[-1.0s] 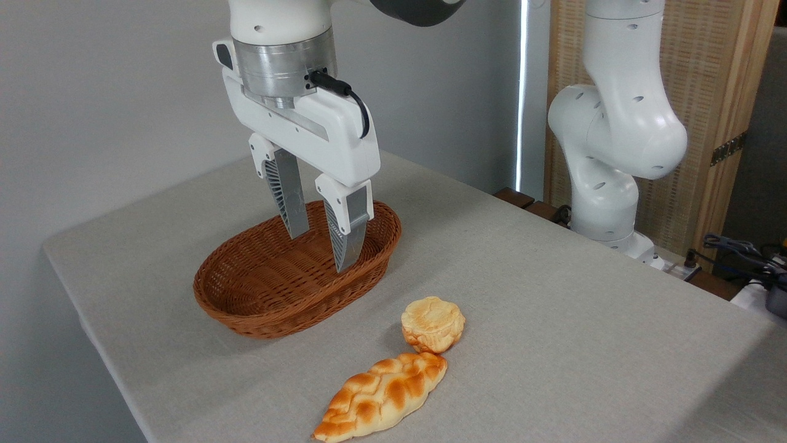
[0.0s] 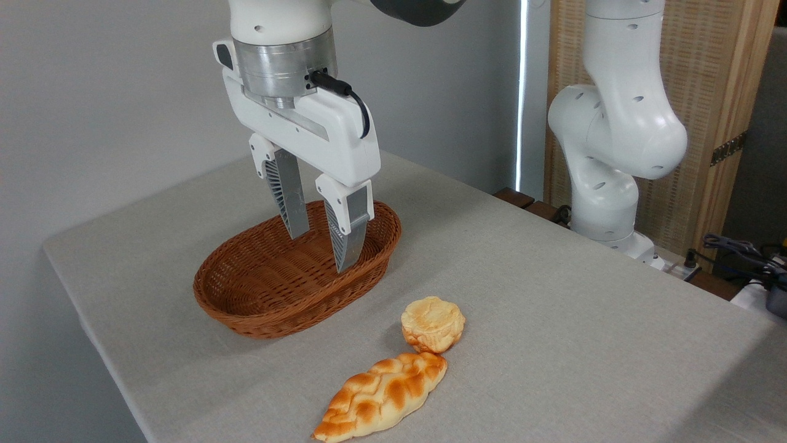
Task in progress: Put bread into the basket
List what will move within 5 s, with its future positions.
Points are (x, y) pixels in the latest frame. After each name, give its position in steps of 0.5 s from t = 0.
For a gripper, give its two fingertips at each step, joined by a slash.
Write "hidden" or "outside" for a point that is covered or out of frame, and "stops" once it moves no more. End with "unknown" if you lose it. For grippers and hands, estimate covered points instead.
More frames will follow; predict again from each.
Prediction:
robot gripper: (299, 235)/(346, 268) (299, 235)/(346, 268) (300, 235)/(346, 268) (301, 237)/(348, 270) (304, 241)/(354, 273) (315, 246)/(363, 278) (374, 279)/(421, 308) (402, 297)/(445, 324) (407, 307)/(448, 331) (412, 316)/(450, 338) (410, 317)/(446, 338)

